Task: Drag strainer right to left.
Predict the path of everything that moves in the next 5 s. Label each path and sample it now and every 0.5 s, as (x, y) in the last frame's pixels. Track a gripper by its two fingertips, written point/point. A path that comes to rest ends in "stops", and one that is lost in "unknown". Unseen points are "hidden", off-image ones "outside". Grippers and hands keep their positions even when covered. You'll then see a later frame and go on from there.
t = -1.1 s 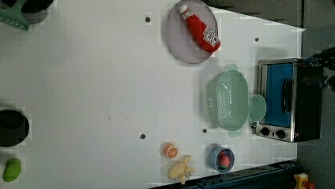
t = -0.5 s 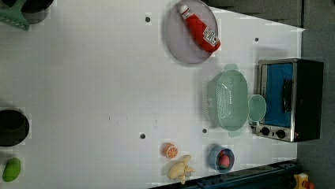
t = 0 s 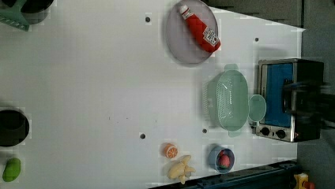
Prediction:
green plastic strainer: (228, 101) (228, 101) (228, 101) (226, 101) (215, 101) (202, 103) (189, 106) (172, 106) (155, 105) (139, 106) (132, 109)
black robot gripper: (283, 88)/(287, 112) (222, 101)/(229, 122) (217, 90)/(218, 112) (215, 90)/(216, 115) (203, 91)/(206, 116) (188, 93)/(191, 118) (173, 94)/(175, 121) (154, 92)/(156, 120) (135, 91)/(136, 119) (117, 93)/(120, 121) (115, 94)/(120, 122)

